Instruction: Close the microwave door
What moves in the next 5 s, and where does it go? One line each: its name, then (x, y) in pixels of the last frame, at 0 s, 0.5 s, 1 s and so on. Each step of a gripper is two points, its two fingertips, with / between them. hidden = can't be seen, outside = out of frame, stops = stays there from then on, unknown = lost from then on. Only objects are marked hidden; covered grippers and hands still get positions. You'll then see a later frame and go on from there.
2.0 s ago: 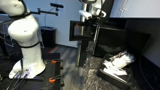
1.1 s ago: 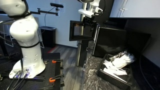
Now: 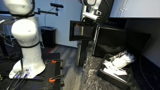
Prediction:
gripper: (90, 30)/(84, 27) (89, 31)/(82, 29) (88, 28)/(82, 27) (87, 21)/(82, 21) (87, 21)/(82, 21) (83, 20)/(78, 20) (78, 16)/(75, 17) (78, 17)/(76, 18) (78, 21)/(78, 22) (77, 21)/(77, 21) (76, 23)/(76, 23)

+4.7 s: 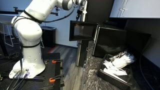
black microwave door: (83, 31) (84, 31) (84, 32) (85, 32) (86, 33) (88, 34) (90, 35) (92, 36) (93, 37) (94, 37) (94, 38)
gripper: (77, 21)/(77, 21) (76, 23)/(76, 23) (76, 24)/(76, 24) (73, 22)/(73, 22) (74, 24)/(74, 24) (80, 26)/(80, 26) (85, 24)/(85, 24) (89, 28)/(89, 28) (92, 27)/(92, 27) (93, 29)/(93, 29) (92, 30)/(92, 30)

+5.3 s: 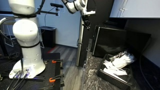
gripper: (89, 30)/(89, 30) (86, 29)/(86, 29) (86, 30)/(86, 30) (91, 29)/(91, 29) (95, 29)/(95, 29) (95, 29)/(95, 29) (95, 29)/(95, 29) (97, 29)/(97, 29) (94, 28)/(94, 28) (86, 26)/(86, 26) (91, 28)/(91, 28)

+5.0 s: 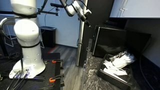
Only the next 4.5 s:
gripper: (91, 28)/(91, 28) (95, 30)/(95, 30) (96, 30)/(96, 30) (97, 30)/(97, 30) (92, 31)/(92, 31) (79, 29)/(79, 29) (70, 29)/(70, 29) (67, 29)/(67, 29) (71, 29)/(70, 29) (80, 29)/(75, 30)

